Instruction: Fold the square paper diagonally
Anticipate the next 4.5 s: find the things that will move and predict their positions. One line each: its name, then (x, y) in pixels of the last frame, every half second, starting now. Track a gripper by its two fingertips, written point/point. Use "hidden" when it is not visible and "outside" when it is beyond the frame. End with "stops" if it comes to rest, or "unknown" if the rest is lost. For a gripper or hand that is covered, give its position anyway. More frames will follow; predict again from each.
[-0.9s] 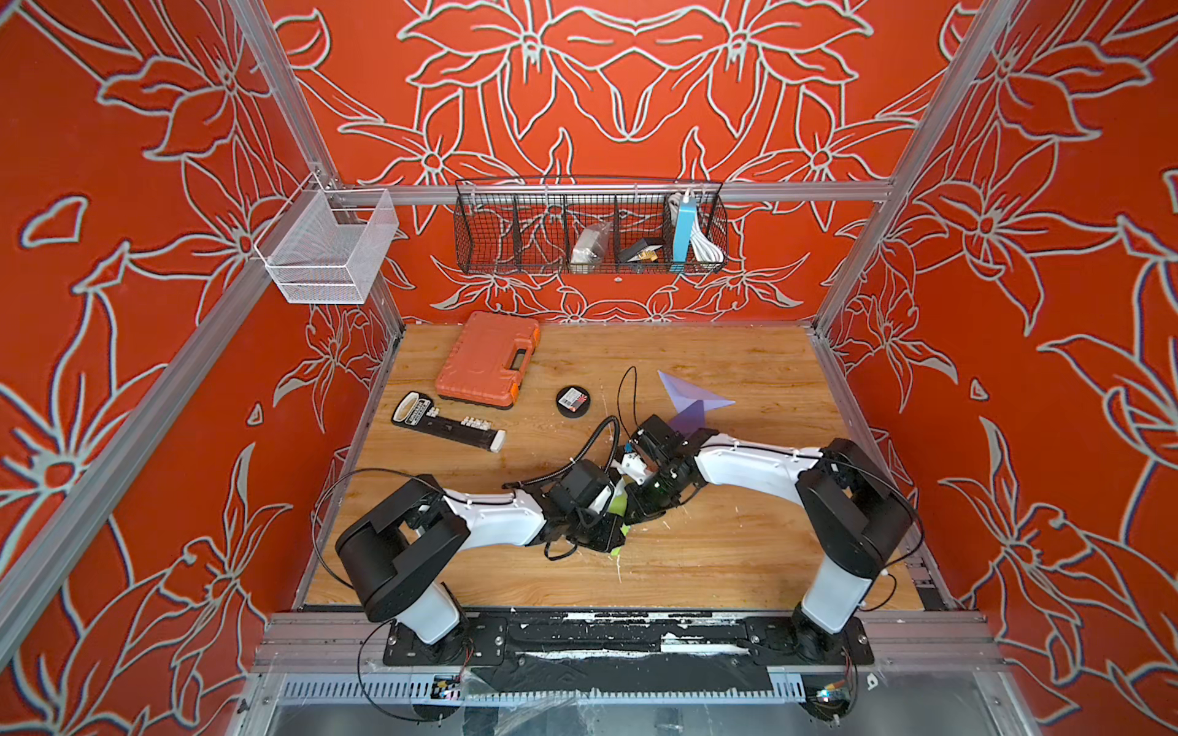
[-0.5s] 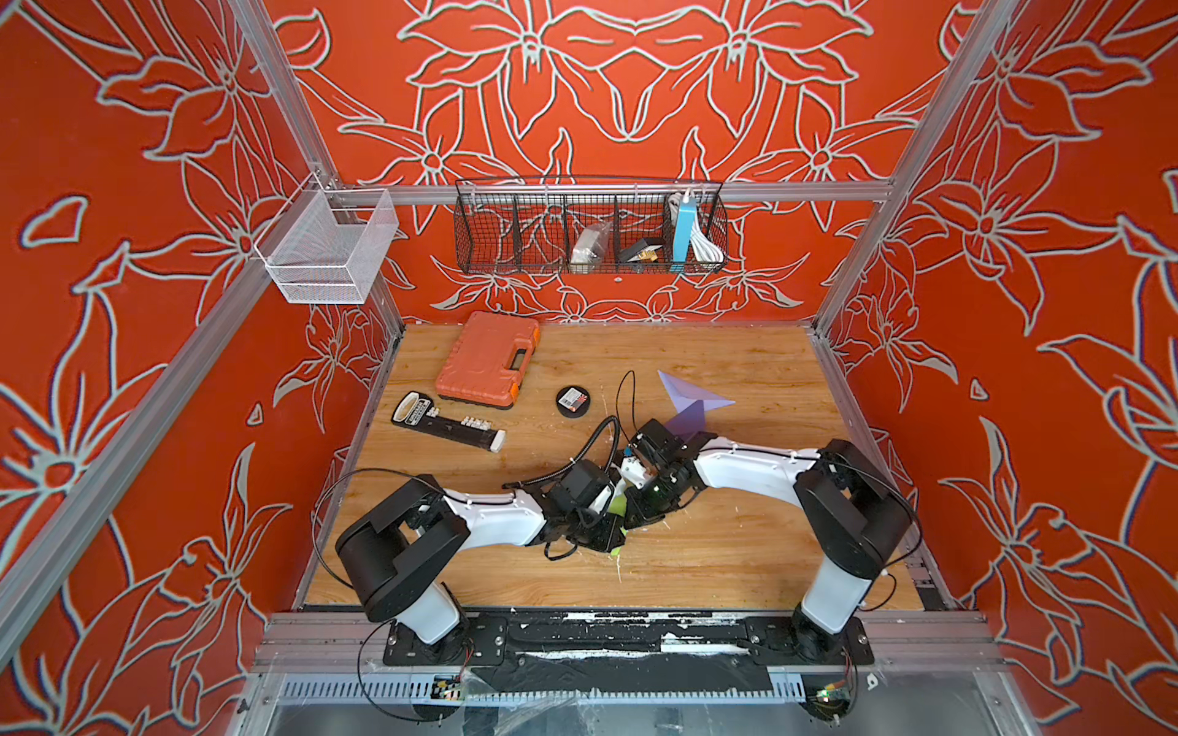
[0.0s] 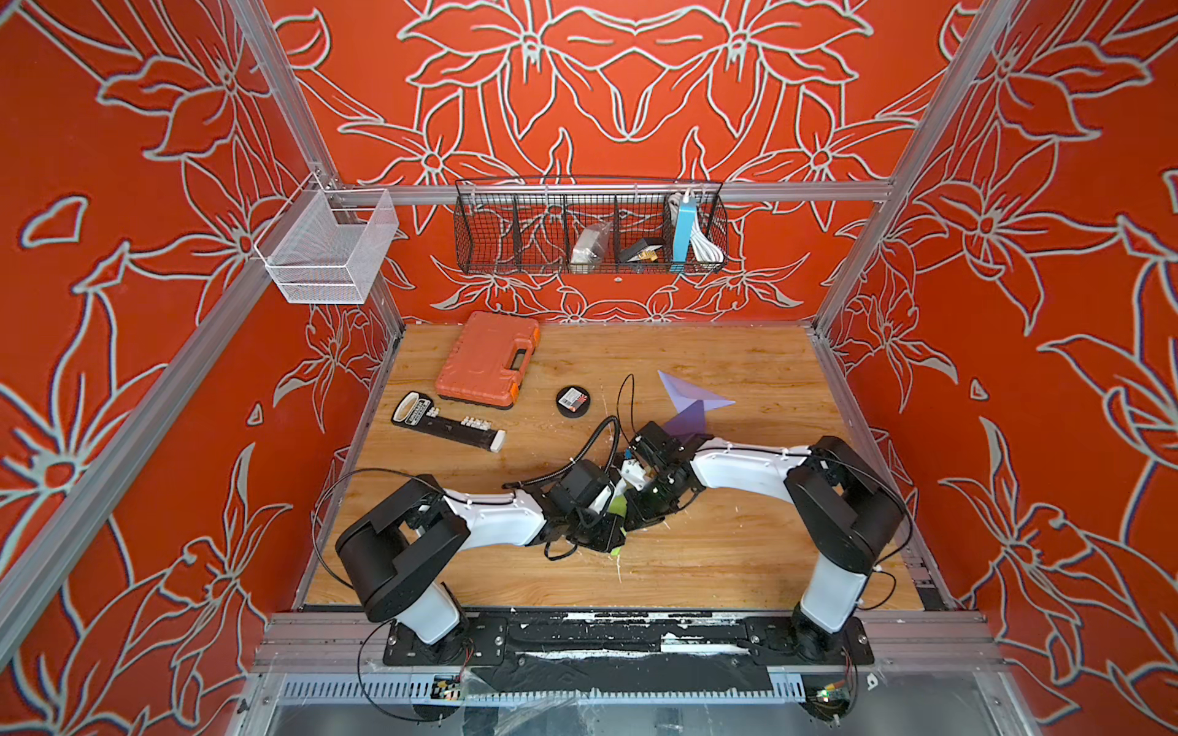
robot's left gripper: (623, 541)/(623, 541) (623, 541)/(623, 541) (622, 542)/(622, 542) (622, 542)/(622, 542) (622, 543)/(622, 543) (614, 550)/(614, 550) (588, 535)/(588, 535) (515, 454)/(526, 453) (465, 446)/(480, 444) (468, 438)/(487, 437)
robot's right gripper: (627, 528)/(627, 528) (632, 518)/(632, 518) (636, 502)/(636, 502) (644, 490)/(644, 490) (648, 478)/(648, 478) (650, 472)/(650, 472) (666, 437)/(672, 437) (739, 407)/(776, 414) (761, 442)/(806, 446) (752, 434)/(795, 433)

